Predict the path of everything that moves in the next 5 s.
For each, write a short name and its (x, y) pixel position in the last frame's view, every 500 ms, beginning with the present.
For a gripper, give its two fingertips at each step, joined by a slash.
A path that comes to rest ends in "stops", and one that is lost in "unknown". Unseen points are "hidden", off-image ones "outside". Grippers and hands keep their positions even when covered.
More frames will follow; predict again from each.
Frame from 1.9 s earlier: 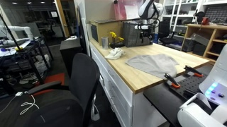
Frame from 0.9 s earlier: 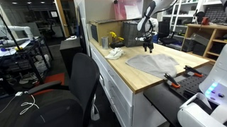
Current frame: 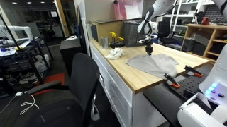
grey towel: (154, 65) (154, 64) (153, 62) (151, 59) stops
gripper: (151, 56)/(149, 56) (149, 56)/(149, 56) (149, 51)/(149, 51) (147, 43)/(147, 43) (148, 45)/(148, 43) (153, 50)/(152, 47) (156, 54)/(154, 52) (159, 58)/(158, 56) (162, 56)/(158, 53) (164, 54)/(157, 52) (161, 51)/(151, 50)

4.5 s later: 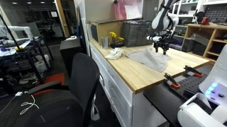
gripper: (164, 54)/(157, 52) (161, 51)/(152, 50) (159, 51)/(149, 51) (160, 57)/(150, 58) (157, 60)/(152, 61) (155, 61)/(155, 61) (155, 62)/(155, 62) (151, 62)/(151, 62) (156, 59)/(151, 59) (165, 55)/(155, 54) (167, 61)/(162, 60)

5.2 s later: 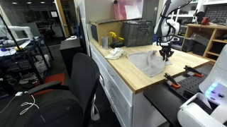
grey towel: (149, 63) (150, 62) (152, 62) (156, 61) stops
gripper: (167, 61)/(164, 60) (166, 61)/(166, 60) (172, 60)/(172, 60) (176, 61)/(175, 60) (175, 58)/(172, 56) (170, 52)/(165, 50) (163, 57)/(157, 55) (158, 60)/(157, 60) (157, 65)/(157, 65) (156, 67)/(155, 67) (154, 66)/(154, 66)

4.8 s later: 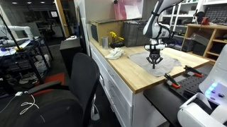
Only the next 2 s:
gripper: (154, 69)/(154, 69) (154, 58)/(154, 58) (152, 49)/(152, 49) (150, 45)/(150, 45) (153, 41)/(153, 41)

